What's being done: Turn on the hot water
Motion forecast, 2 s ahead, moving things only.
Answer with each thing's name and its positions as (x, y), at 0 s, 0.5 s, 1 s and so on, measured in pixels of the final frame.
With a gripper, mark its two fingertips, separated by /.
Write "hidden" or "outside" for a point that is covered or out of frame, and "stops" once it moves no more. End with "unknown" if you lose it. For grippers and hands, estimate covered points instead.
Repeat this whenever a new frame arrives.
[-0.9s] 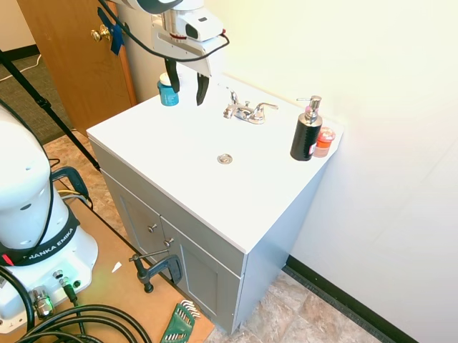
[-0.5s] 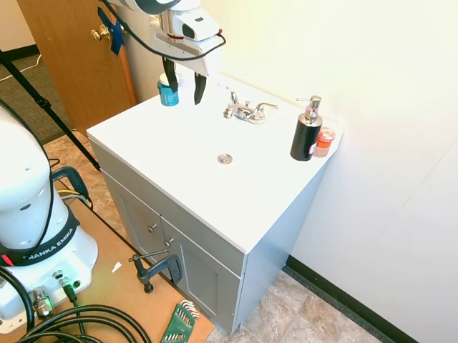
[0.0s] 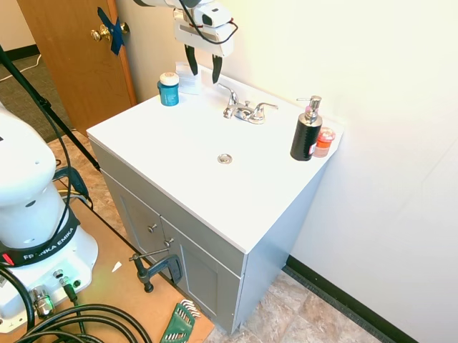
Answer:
robot gripper with black fingers: (195, 75)/(214, 84) (214, 79)/(230, 86) (224, 87)/(239, 94) (224, 102)/(238, 110) (223, 112)/(238, 121)

